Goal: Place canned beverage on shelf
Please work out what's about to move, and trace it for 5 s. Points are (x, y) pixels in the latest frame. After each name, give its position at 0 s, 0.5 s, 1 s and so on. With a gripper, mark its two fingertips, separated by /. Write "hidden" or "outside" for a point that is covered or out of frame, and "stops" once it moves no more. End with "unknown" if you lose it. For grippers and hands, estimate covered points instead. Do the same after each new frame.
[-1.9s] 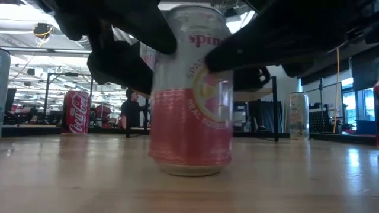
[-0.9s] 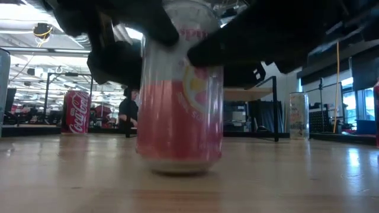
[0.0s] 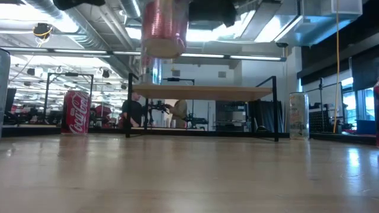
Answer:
pink and white Spindrift can: (166, 18) (176, 35) (179, 62) (175, 65) (174, 68) (178, 70) stops
robot's left gripper: (102, 2)/outside outside outside outside outside outside outside stops
robot's right gripper: outside/(176, 14) (175, 27)/(183, 34) (176, 54)/(183, 59) (172, 58)/(180, 63) (172, 63)/(180, 67) (178, 52)/(191, 59) outside/(221, 3) outside outside outside outside

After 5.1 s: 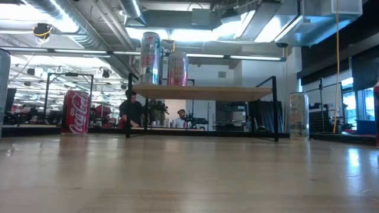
pink and white Spindrift can: hidden hidden hidden (271, 52) (236, 89) (251, 105) stops
robot's left gripper: outside outside outside outside outside outside outside outside outside (166, 59)/(178, 27) (186, 111)/(206, 99)
robot's right gripper: outside outside outside (302, 34)/(272, 49) (259, 73)/(237, 78) (274, 88)/(248, 91) (272, 87)/(241, 92) (302, 45)/(271, 62) (315, 37)/(299, 60) (304, 70)/(292, 82) (278, 85)/(272, 95)

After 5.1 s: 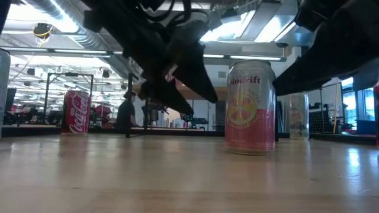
pink and white Spindrift can: (250, 107) (255, 107) (235, 58) (213, 42) (190, 49) (178, 61) (176, 63) (178, 65) stops
robot's left gripper: (193, 113)/(214, 100) (210, 106)/(229, 88) (188, 79)/(195, 44) outside outside outside outside outside outside outside outside
robot's right gripper: (274, 85)/(270, 94) (243, 110)/(247, 114) (233, 76)/(235, 87) (180, 15)/(189, 30) (172, 45)/(180, 52) (169, 63)/(176, 68) (166, 67)/(176, 73) (173, 61)/(183, 65) (211, 12)/(216, 29) (309, 21)/(317, 38) (375, 52)/(378, 60)

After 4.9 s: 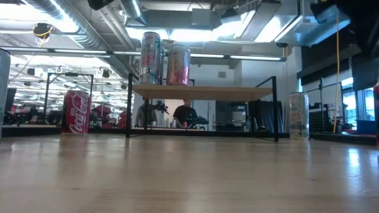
red Coca-Cola can: (378, 114) (378, 114) (378, 112) (362, 93) (278, 28) (222, 46) (220, 66) (215, 67) stops
robot's left gripper: outside outside outside outside (133, 0)/outside (134, 9)/outside stops
robot's right gripper: (364, 48)/(370, 57) outside outside outside (276, 12)/(287, 27) (219, 35)/(232, 42) (217, 58)/(229, 63) (207, 58)/(223, 65) (203, 51)/(218, 58) (229, 37)/(241, 42) (221, 75)/(235, 76)

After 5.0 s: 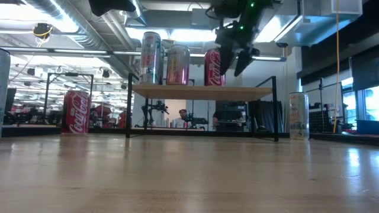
red Coca-Cola can: (215, 67) (213, 68) (211, 68) (210, 69) (206, 69) (203, 70) stops
red Coca-Cola can: (76, 112) (76, 112) (76, 112) (76, 112) (76, 112) (76, 112) (76, 112) (76, 112) (75, 112) (82, 89) (102, 31)
robot's left gripper: (135, 9)/outside (135, 9)/outside (135, 9)/outside (136, 10)/outside (133, 6)/outside (90, 36)/(101, 27) (73, 71)/(89, 71) (76, 90)/(89, 91) (75, 100)/(86, 101) (73, 94)/(83, 94) (88, 33)/(96, 23)
robot's right gripper: (221, 75)/(235, 76) (205, 74)/(217, 76) (220, 61)/(231, 64) (216, 74)/(229, 75) (216, 40)/(227, 50) (254, 24)/(255, 42) (277, 57)/(271, 71) (276, 58)/(272, 69) (272, 61)/(270, 69) (272, 61)/(270, 68) (271, 58)/(269, 68)

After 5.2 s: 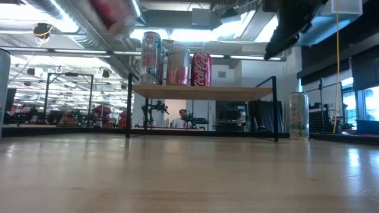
red Coca-Cola can: (110, 8) (190, 1) hidden hidden hidden (209, 18) (210, 47) (206, 61) (204, 64) (202, 65) (201, 65)
robot's left gripper: (100, 5)/outside outside outside outside outside outside (214, 34)/(222, 30) (212, 48)/(219, 44) (210, 51)/(217, 48) (208, 50)/(216, 47) (200, 21)/(209, 13)
robot's right gripper: (266, 51)/(265, 59) outside outside outside outside outside (267, 7)/(267, 7) (267, 8)/(267, 8) (267, 7)/(267, 8) (267, 7)/(267, 8) (262, 8)/(262, 8)

